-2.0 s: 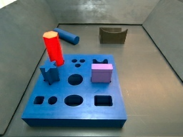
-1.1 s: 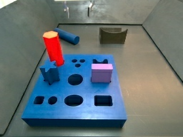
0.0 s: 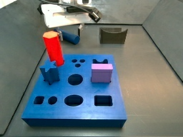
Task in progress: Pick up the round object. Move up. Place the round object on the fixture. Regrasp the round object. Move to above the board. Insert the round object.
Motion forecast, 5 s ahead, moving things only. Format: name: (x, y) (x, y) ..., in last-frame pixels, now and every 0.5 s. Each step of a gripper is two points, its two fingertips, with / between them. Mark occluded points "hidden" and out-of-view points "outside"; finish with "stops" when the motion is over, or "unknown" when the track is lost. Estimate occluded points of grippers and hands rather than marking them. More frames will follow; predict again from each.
blue cylinder: (67, 36) (67, 36) (68, 37) (68, 36) (68, 30) (67, 23) (66, 13) (66, 5) (69, 1) (80, 6) (90, 9)
gripper: (79, 37)/(63, 40) (77, 41)/(62, 44) (74, 41)/(67, 43) (74, 41)/(67, 42) (74, 36)/(68, 38) (74, 27)/(66, 29) (73, 19)/(66, 20) (72, 8)/(64, 9) (77, 7)/(68, 8) (87, 12)/(78, 14) (95, 16)/(86, 17)

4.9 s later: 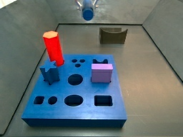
blue cylinder: (87, 9) (98, 7) (105, 6) (111, 5) (115, 6) (114, 8) (114, 18) (113, 26) stops
gripper: (93, 16)/(85, 16) (104, 13)/(95, 14) (113, 6)/(104, 7) (122, 6)/(113, 7) (123, 6)/(113, 6) (123, 6)/(113, 6) (120, 19)/(112, 19) (125, 29)/(106, 28) (128, 16)/(108, 16) (132, 1)/(110, 1) outside

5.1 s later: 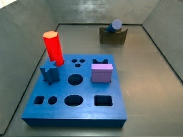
blue cylinder: (113, 28) (113, 28) (113, 28) (113, 28) (113, 28) (113, 28) (113, 28) (113, 28) (113, 28) (115, 23) (121, 11)
gripper: outside outside outside outside outside outside outside (127, 12)/(108, 11) (125, 24)/(107, 24) (122, 24)/(114, 24) (127, 10)/(118, 9)

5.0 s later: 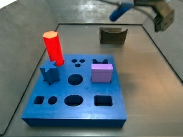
blue cylinder: (121, 11) (123, 1) hidden hidden hidden hidden hidden (90, 2) (91, 7) (93, 20) (91, 33)
gripper: (127, 10)/(118, 9) outside outside outside outside outside outside outside outside (105, 3)/(85, 1) (103, 22)/(84, 20)

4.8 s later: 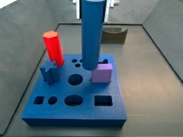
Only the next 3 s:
blue cylinder: (92, 33) (88, 33) (81, 36) (76, 50) (73, 54) (75, 62) (79, 70)
blue board with shaped holes: (76, 88) (76, 88) (76, 88) (76, 88) (76, 88) (78, 88) (80, 88)
purple rectangular block: (102, 73) (101, 73) (101, 73) (102, 73) (102, 73) (104, 73) (106, 73)
gripper: (104, 21)/(84, 19) (102, 21)/(83, 19) (93, 23)/(74, 20) (86, 45)/(70, 42) (82, 47)/(66, 44) (85, 51)/(69, 48) (88, 64)/(74, 61)

